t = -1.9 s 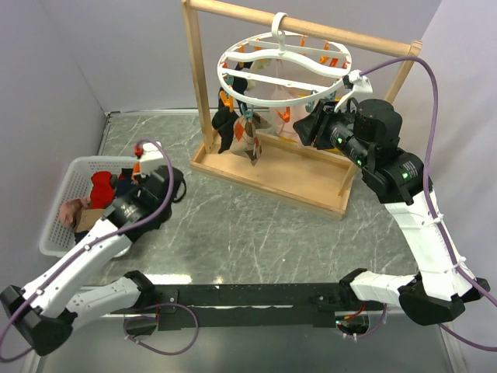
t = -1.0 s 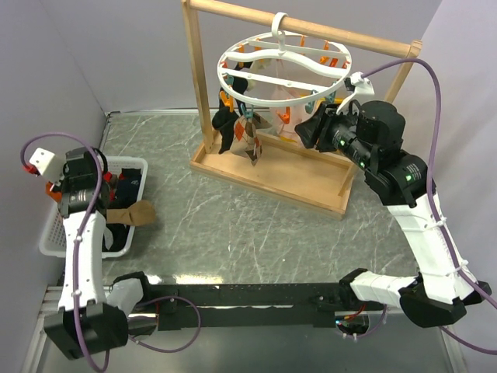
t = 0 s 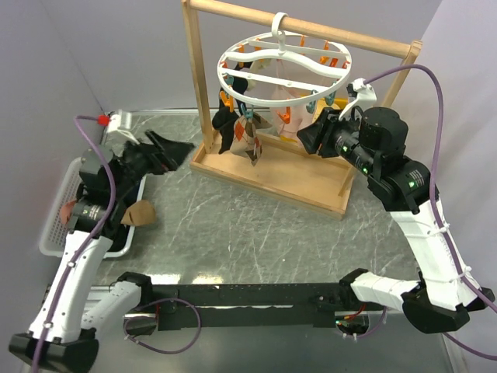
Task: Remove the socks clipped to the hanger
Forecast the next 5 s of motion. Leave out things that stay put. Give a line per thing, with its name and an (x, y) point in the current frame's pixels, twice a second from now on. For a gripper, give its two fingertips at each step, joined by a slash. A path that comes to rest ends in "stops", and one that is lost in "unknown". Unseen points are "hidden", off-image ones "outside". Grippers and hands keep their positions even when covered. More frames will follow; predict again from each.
orange sock: (70, 211) (82, 207) (91, 205) stops
beige argyle sock: (248, 138) (248, 138) (249, 135) (262, 148) (279, 157) (287, 160) (292, 162) (294, 162) (300, 184) (242, 182) (180, 176)
black sock: (225, 129) (225, 129) (225, 129) (235, 129) (245, 141) (252, 144) (256, 144) (258, 145) (261, 145) (263, 147) (267, 147)
black sock: (231, 105) (231, 105) (231, 105) (231, 107) (232, 128) (235, 133) (238, 135) (238, 137) (241, 138) (244, 141) (247, 141)
navy sock with red and white cuff: (238, 87) (238, 87) (238, 87) (237, 92) (224, 116) (225, 121) (227, 124) (223, 126) (226, 127) (229, 130) (229, 133)
robot's left gripper: (175, 147)/(192, 144) (228, 148)/(247, 151) (244, 138)/(244, 138) (263, 150)/(263, 150) (287, 162)/(287, 162) (298, 162)/(298, 162) (301, 162)/(301, 162) (303, 163)/(303, 163) (307, 177)/(307, 177) (247, 192)/(247, 192) (176, 169)/(176, 169)
robot's right gripper: (299, 132)/(312, 131) (299, 139)/(320, 137) (305, 145)/(327, 142) (299, 147)/(323, 144) (292, 141)/(314, 139) (290, 123)/(312, 121) (280, 124)/(302, 121) (283, 123)/(297, 121) (287, 119)/(295, 117) (292, 118)/(300, 116) (298, 117)/(309, 116)

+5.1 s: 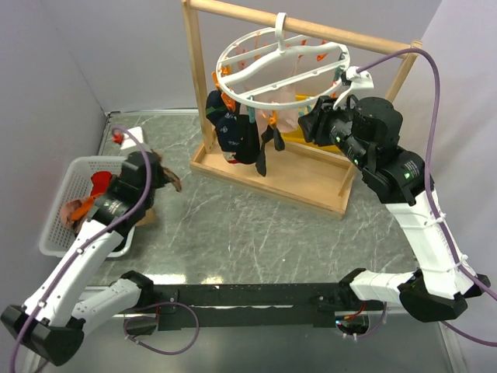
beige argyle sock: (165, 174) hidden hidden (116, 190) (111, 191) (106, 192) stops
black sock: (269, 147) (263, 144) (253, 143) (250, 141) (252, 141) (254, 141) (253, 142) (253, 143) (258, 145) (263, 147) (267, 150)
black sock: (248, 141) (244, 139) (240, 135) (237, 134) (239, 134) (240, 135) (240, 135) (240, 135) (243, 136) (245, 136) (247, 137)
robot's left gripper: (158, 167)/(158, 167) (114, 162)/(114, 162) (90, 180)/(102, 168) (110, 157)/(137, 143) (170, 149)/(189, 151) (223, 149)/(242, 156) (244, 131)/(265, 137) (249, 136)/(252, 137) (250, 140)/(250, 140) (266, 155)/(266, 155) (275, 161)/(275, 161)
robot's right gripper: (300, 118)/(313, 117) (300, 121)/(326, 119) (300, 123)/(327, 121) (301, 127)/(329, 125) (300, 131)/(328, 129) (299, 135)/(328, 132) (301, 135)/(329, 133) (301, 136)/(330, 134) (297, 138)/(325, 137) (270, 130)/(298, 127) (256, 127)/(285, 123)

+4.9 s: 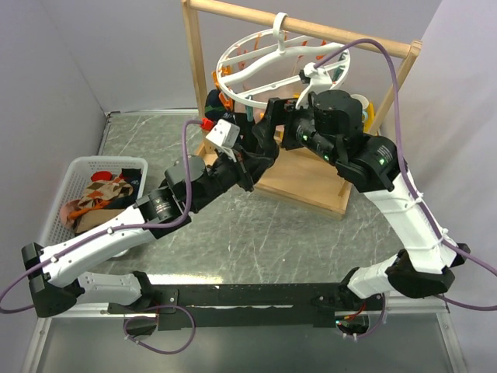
black sock: (266, 149) (268, 153) (274, 161) (262, 211) (192, 186) (140, 186) (119, 183) (113, 197) stops
black sock: (246, 137) (248, 138) (249, 138) (254, 140) (263, 144) (265, 142) (260, 142) stops
navy sock with red and white cuff: (228, 133) (230, 134) (230, 134) (233, 136) (241, 145) (244, 144) (237, 143) stops
robot's left gripper: (273, 159)/(273, 159) (278, 163)/(278, 163) (281, 167)/(281, 167) (265, 187)/(265, 187) (193, 165)/(193, 165) (135, 156)/(135, 156) (103, 152)/(103, 152) (95, 152)/(126, 138) (179, 145)/(202, 147) (214, 152)/(235, 159) (246, 158)/(267, 167)
robot's right gripper: (255, 128)/(285, 124) (257, 126)/(278, 123) (262, 121)/(273, 119) (266, 121)/(277, 119) (286, 121)/(299, 120) (310, 127)/(324, 126) (317, 133)/(343, 133) (309, 139)/(335, 137) (306, 144)/(337, 139) (312, 151)/(341, 151) (307, 162)/(333, 162)

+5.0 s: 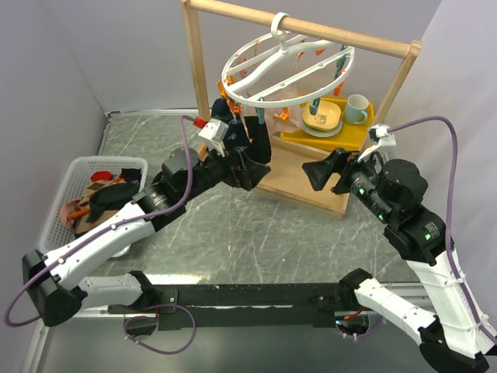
black sock: (259, 141) (259, 141) (264, 144) (269, 149) (274, 155) (280, 158) (283, 162) (288, 161) (288, 160) (286, 160) (284, 159)
navy sock with red and white cuff: (236, 142) (237, 142) (238, 143) (239, 143) (241, 144) (248, 146) stops
robot's left gripper: (247, 158)/(269, 167) (244, 141)/(269, 147) (263, 136)/(263, 136) (271, 144)/(271, 144) (278, 150)/(278, 150) (283, 154)/(283, 154) (286, 153)/(286, 153) (292, 154)/(292, 154) (291, 154)/(291, 154) (289, 159)/(289, 159) (286, 158)/(286, 158)
robot's right gripper: (305, 163)/(331, 162) (305, 162)/(331, 158) (295, 154)/(319, 146) (277, 133)/(300, 127) (263, 127)/(283, 124) (263, 121)/(286, 118) (265, 118)/(291, 114) (273, 120)/(299, 115) (280, 130)/(306, 126) (288, 140)/(309, 137) (303, 146)/(314, 148)

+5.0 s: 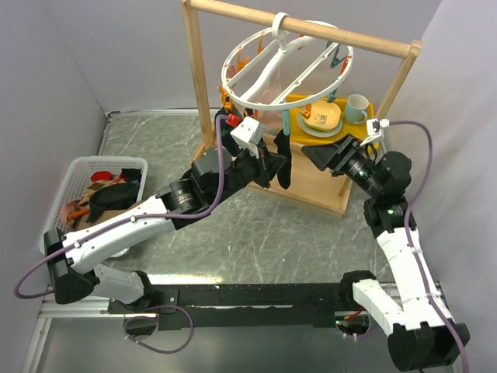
black sock: (283, 159) (287, 162) (286, 162) (287, 161) (287, 179) (251, 189) (179, 183) (151, 192) hidden (97, 202) (95, 202)
robot's left gripper: (286, 158)/(286, 158) (289, 158)/(289, 158) (289, 158)/(289, 158) (289, 158)/(289, 158) (288, 166)/(288, 166) (242, 180)/(242, 180) (170, 169)/(170, 169) (121, 174)/(121, 174) (72, 170)/(72, 170) (103, 170)/(125, 150) (195, 156)/(213, 157)
robot's right gripper: (303, 147)/(313, 149) (298, 140)/(301, 137) (287, 131)/(290, 125) (284, 116)/(287, 114) (284, 113)/(286, 112) (287, 115)/(291, 114) (293, 116)/(305, 116) (306, 126)/(322, 125) (312, 140)/(328, 137) (311, 149)/(329, 146) (312, 153)/(331, 151)

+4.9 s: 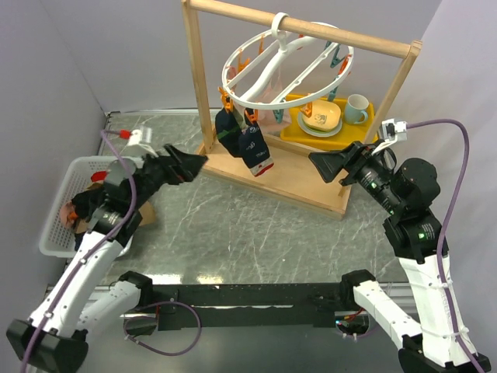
navy sock with red and white cuff: (255, 148) (254, 148) (254, 148) (255, 148) (261, 146) (254, 155) (265, 165) (265, 166) (270, 172) (275, 176) (279, 179)
robot's left gripper: (187, 158)/(205, 156) (216, 146)/(237, 153) (231, 152)/(252, 165) (237, 156)/(257, 175) (242, 148)/(263, 166) (252, 134)/(252, 134) (265, 149)/(265, 149) (269, 159)/(269, 159) (273, 163)/(273, 163) (281, 167)/(281, 167) (283, 172)/(283, 172)
robot's right gripper: (311, 153)/(330, 151) (318, 161)/(338, 158) (320, 167)/(342, 163) (318, 173)/(340, 170) (318, 171)/(341, 169) (318, 172)/(339, 170) (308, 155)/(327, 152) (287, 131)/(307, 127) (263, 132)/(289, 126) (262, 125)/(285, 121) (270, 123)/(278, 121)

